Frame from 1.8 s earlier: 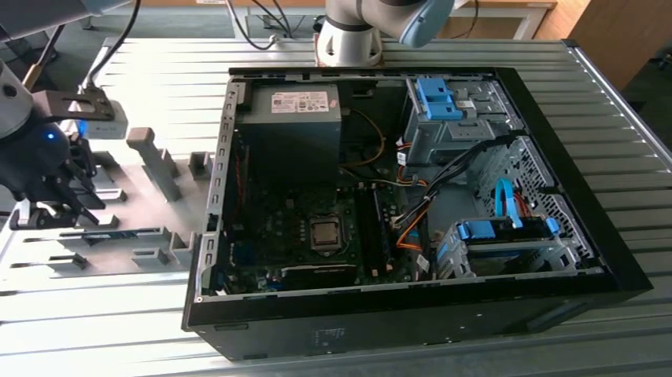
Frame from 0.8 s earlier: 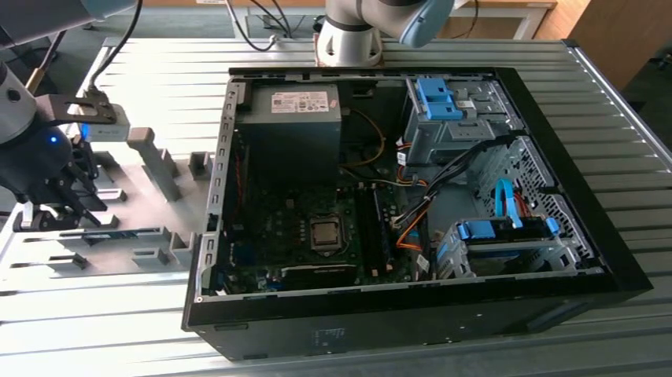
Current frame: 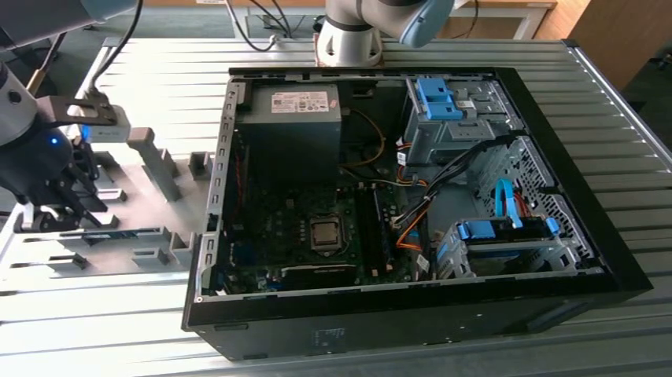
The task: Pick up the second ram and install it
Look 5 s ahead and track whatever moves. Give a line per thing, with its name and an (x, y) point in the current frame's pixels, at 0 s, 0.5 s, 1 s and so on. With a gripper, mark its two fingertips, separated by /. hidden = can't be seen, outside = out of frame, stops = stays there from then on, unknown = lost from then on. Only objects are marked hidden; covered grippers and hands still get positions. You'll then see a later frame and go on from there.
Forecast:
gripper: (102, 216)/(96, 231) (104, 219)/(98, 233) (105, 220)/(100, 235) (106, 221)/(101, 235) (106, 221)/(101, 236) (107, 222)/(102, 237) (108, 223)/(103, 238) stops

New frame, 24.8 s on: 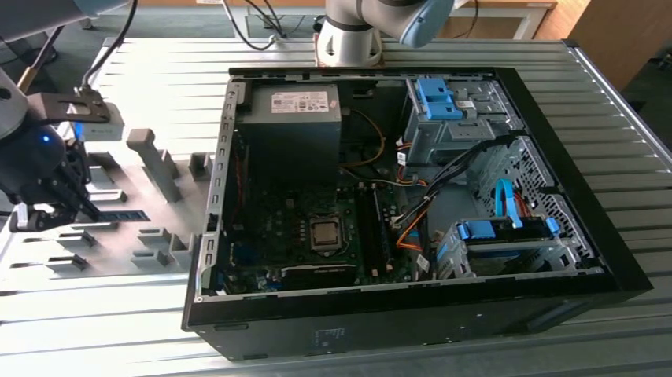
green RAM stick: (96, 218) (95, 217) (94, 216) (93, 216) (93, 215) (92, 214) (90, 213) (89, 211) stops

